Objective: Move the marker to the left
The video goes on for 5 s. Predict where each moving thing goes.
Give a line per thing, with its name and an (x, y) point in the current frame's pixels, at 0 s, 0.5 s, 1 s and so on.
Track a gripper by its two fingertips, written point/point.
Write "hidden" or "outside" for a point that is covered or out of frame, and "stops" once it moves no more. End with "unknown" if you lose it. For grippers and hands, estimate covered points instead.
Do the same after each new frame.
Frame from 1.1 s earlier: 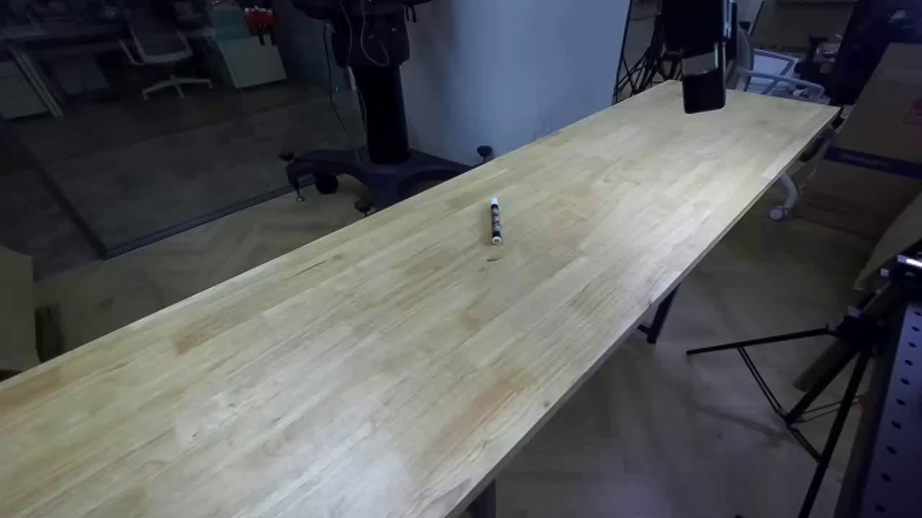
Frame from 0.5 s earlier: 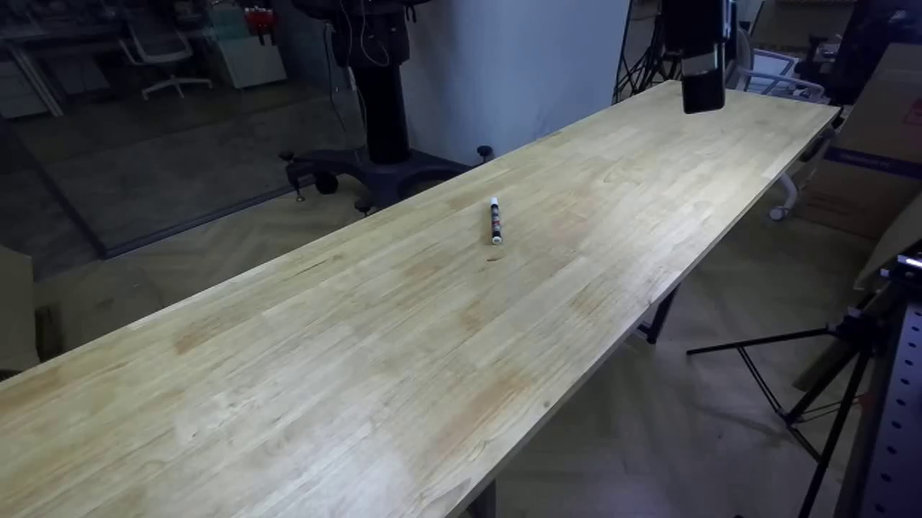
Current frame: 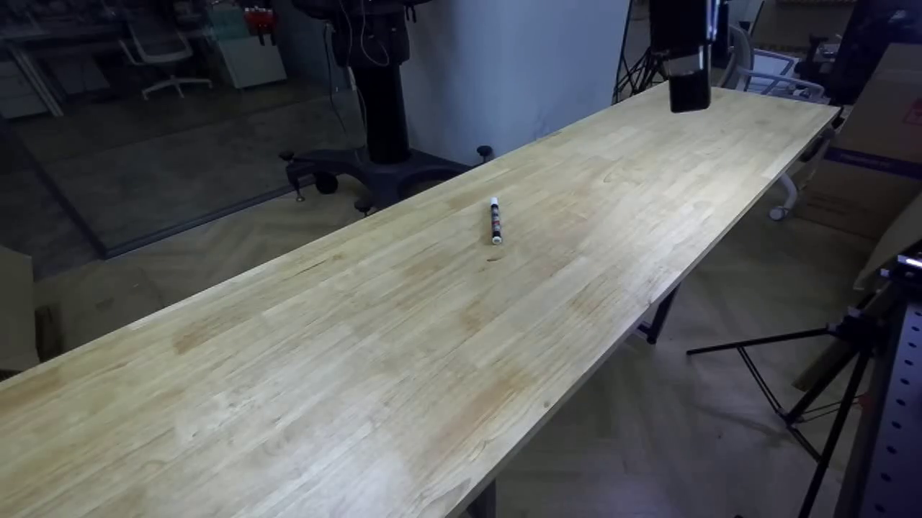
black and white marker: (496, 220) (496, 220) (496, 220) (496, 220) (496, 220) (496, 220) (496, 220) (496, 220) (492, 220) (483, 219) (470, 220)
gripper: (707, 57)/(687, 102) (650, 37)/(599, 70) (604, 75)/(545, 84) (599, 81)/(540, 89) (586, 104)/(530, 106) (558, 150)/(505, 154) (531, 180)/(483, 185) (537, 194)/(489, 199) (549, 224)/(503, 229) (541, 218)/(496, 223) (528, 209)/(483, 214)

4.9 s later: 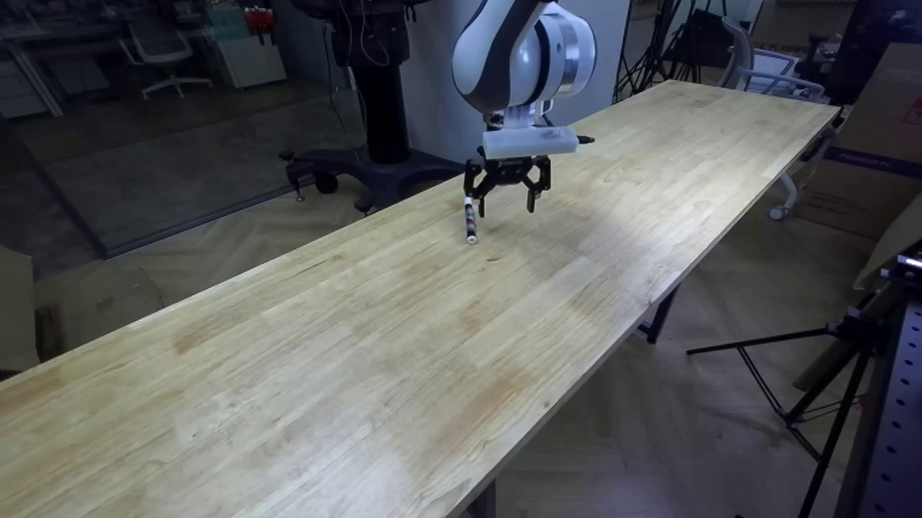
gripper: (529, 211)/(484, 216) (513, 187)/(469, 193) (490, 187)/(445, 194) (501, 207)/(458, 214) (496, 220)/(470, 225) (486, 223)/(477, 225) (483, 228)/(474, 230) (481, 229)/(473, 231) (478, 230)/(470, 232) (477, 228)/(460, 233) (478, 217)/(439, 228)

